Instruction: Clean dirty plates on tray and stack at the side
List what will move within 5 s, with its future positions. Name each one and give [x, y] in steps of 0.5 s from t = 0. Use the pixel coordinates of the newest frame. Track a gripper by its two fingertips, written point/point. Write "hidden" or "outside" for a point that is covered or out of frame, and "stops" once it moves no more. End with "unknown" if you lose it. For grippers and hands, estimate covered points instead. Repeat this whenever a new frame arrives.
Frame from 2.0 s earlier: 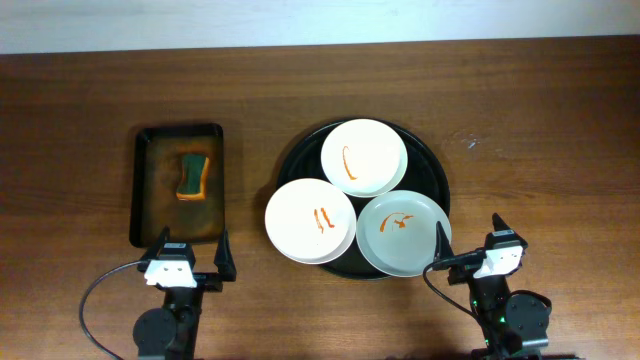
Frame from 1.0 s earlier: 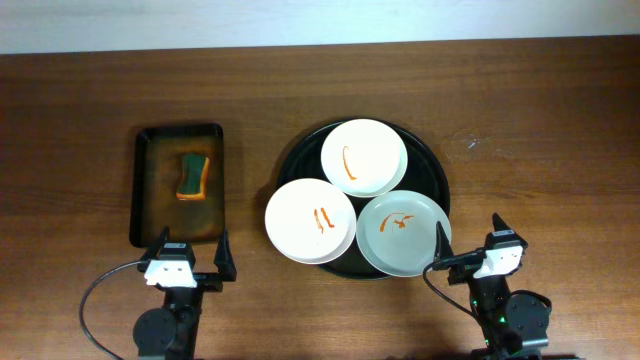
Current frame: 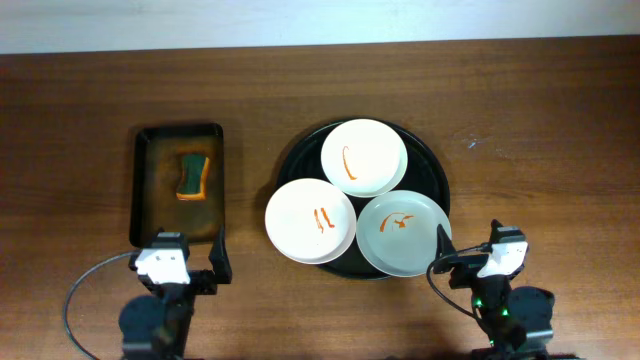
green and orange sponge: [193, 177] [193, 177] [193, 177] [193, 177] [193, 177] [190, 175] [189, 172] [184, 162] [180, 156] [179, 157] [198, 165]
robot's left gripper: [166, 231]/[220, 230] [164, 199]/[219, 196] [155, 147]/[202, 144] [182, 179]/[211, 176] [185, 176]/[206, 175] [196, 187]/[196, 187] [197, 177]/[197, 177] [182, 159]/[182, 159] [183, 157]/[183, 157] [182, 157]/[182, 157] [180, 170]/[180, 170]
robot's right gripper: [441, 227]/[491, 222] [441, 212]/[491, 215] [439, 218]/[489, 221] [439, 218]/[488, 221] [439, 218]/[488, 221] [439, 219]/[489, 222] [439, 220]/[488, 224] [439, 221]/[488, 224] [439, 221]/[488, 224] [439, 221]/[488, 224] [445, 217]/[494, 228]

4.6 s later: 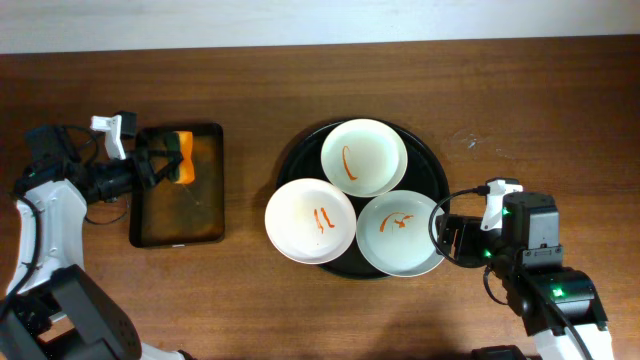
green and orange sponge: [179, 157] [203, 167] [286, 174] [345, 199] [391, 217] [412, 223] [395, 219] [369, 215] hidden [266, 165] [266, 165]
pale blue plate: [403, 233] [403, 233] [403, 233] [398, 235] [395, 236] [395, 236] [395, 236] [393, 236] [393, 236] [395, 234] [416, 211]
robot's left gripper: [182, 158]/[182, 158] [198, 168]/[198, 168] [282, 176]/[282, 176] [342, 192]/[342, 192] [396, 218]/[396, 218] [413, 226]/[413, 226] [395, 219]/[395, 219] [365, 211]/[365, 211] [313, 181]/[313, 181] [262, 164]/[262, 164] [262, 164]/[262, 164]
robot's right gripper: [439, 220]/[488, 224] [443, 219]/[490, 233] [440, 237]/[464, 247] [439, 249]/[439, 249] [438, 249]/[438, 249] [438, 249]/[438, 249] [438, 249]/[438, 249] [437, 249]/[437, 249] [429, 241]/[447, 249] [433, 246]/[433, 246] [487, 202]/[488, 202]

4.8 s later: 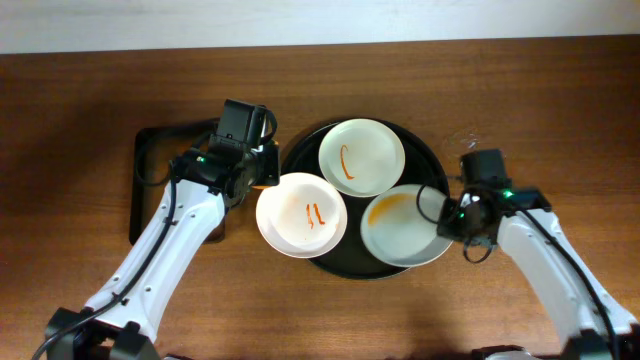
green and orange sponge: [266, 165] [266, 165] [266, 165] [266, 165] [266, 165] [262, 170] [232, 174] [206, 175] stops
pale blue plate: [407, 226] [429, 188] [450, 165] [476, 171] [514, 178] [526, 178] stops
pale pink plate: [301, 215] [301, 215] [301, 215] [301, 215] [301, 215] [301, 215] [301, 215] [301, 215] [301, 214] [286, 224] [286, 232]
robot's left gripper: [262, 164]/[262, 164] [262, 164]/[262, 164] [262, 164]/[262, 164] [262, 164]/[262, 164] [262, 164]/[262, 164] [261, 164]/[261, 164] [217, 170]/[217, 170] [193, 172]/[193, 172] stops
robot's right gripper: [457, 227]/[457, 227] [477, 185]/[477, 185] [487, 171]/[487, 171] [482, 172]/[482, 172] [588, 206]/[588, 207] [541, 187]/[556, 204] [386, 216]/[408, 223] [281, 250]/[312, 263] [272, 238]/[295, 261] [282, 248]/[300, 268] [316, 265]/[316, 266]

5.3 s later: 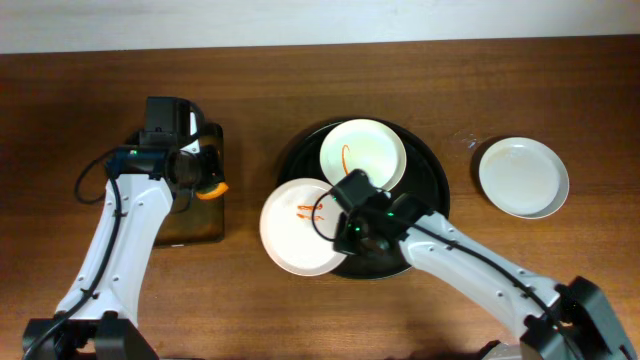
green and orange sponge: [210, 179] [271, 184] [282, 184] [320, 196] [379, 218] [389, 227] [389, 230] [377, 227] [356, 214] [369, 224] [364, 224]
pale pink plate: [306, 227] [373, 242] [376, 241] stops
robot's left gripper: [209, 175]/[209, 175] [274, 183]/[274, 183] [282, 182]/[282, 182] [309, 187]/[309, 187] [383, 217]/[383, 217] [390, 229]/[390, 229] [396, 238]/[396, 238] [371, 228]/[371, 228] [349, 206]/[349, 206] [373, 227]/[373, 227] [362, 223]/[362, 223]
robot's right gripper: [352, 245]/[352, 245] [421, 242]/[442, 245] [406, 266]/[426, 274] [419, 260]/[420, 260] stops

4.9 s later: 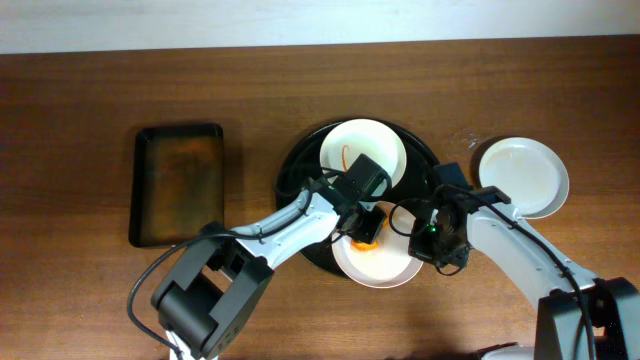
green and orange sponge: [369, 229] [328, 194] [284, 172] [275, 168] [271, 167] [271, 167] [271, 167] [271, 167] [271, 167] [294, 166] [365, 172]
pale pink plate: [378, 245] [378, 243] [381, 245] [432, 216] [429, 171] [452, 163] [528, 167] [525, 179] stops
pale green plate: [363, 158] [363, 158] [363, 158] [363, 158] [363, 158] [363, 158] [363, 158] [363, 158] [363, 158] [366, 183] [367, 189]
robot's left gripper: [368, 229]/[368, 229] [322, 192]/[322, 192] [272, 163]/[272, 163] [272, 163]/[272, 163] [268, 162]/[268, 162] [268, 162]/[268, 162] [268, 163]/[268, 163] [268, 163]/[268, 163] [268, 163]/[268, 163] [294, 165]/[294, 165] [365, 172]/[365, 172]
robot's right gripper: [423, 258]/[423, 258] [422, 259]/[422, 259] [425, 259]/[427, 260] [477, 219]/[477, 219] [463, 181]/[463, 181] [488, 180]/[488, 180] [576, 191]/[577, 192] [448, 153]/[470, 160] [397, 172]/[409, 175] [406, 199]/[406, 199] [407, 205]/[407, 205]

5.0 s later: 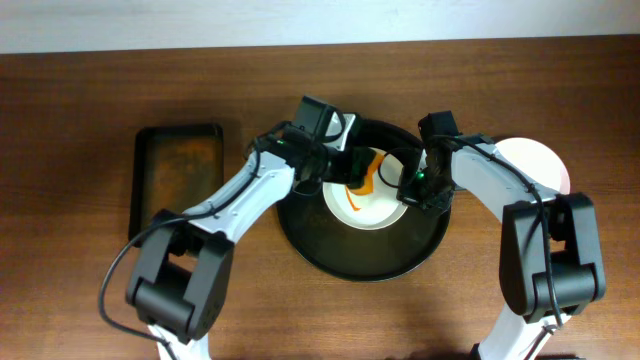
green and orange sponge: [365, 172] [368, 189] [357, 187] [341, 176] [365, 197] [365, 201] [328, 172] [284, 171] [257, 170] stops
pale green plate: [367, 189] [367, 189] [367, 190] [367, 190] [367, 190] [367, 190] [367, 190] [367, 190] [384, 193] [423, 189] [462, 186]
robot's left gripper: [365, 172]/[365, 172] [370, 185]/[370, 185] [362, 192]/[362, 192] [339, 175]/[339, 175] [367, 197]/[367, 197] [362, 200]/[362, 200] [325, 168]/[325, 168] [251, 163]/[251, 163] stops
robot's right gripper: [407, 205]/[407, 205] [407, 205]/[407, 205] [407, 206]/[407, 206] [407, 207]/[407, 207] [407, 208]/[407, 208] [407, 208]/[407, 209] [407, 208]/[407, 208] [405, 203]/[411, 205] [437, 188]/[437, 188] [481, 159]/[481, 159] [494, 193]/[533, 228]

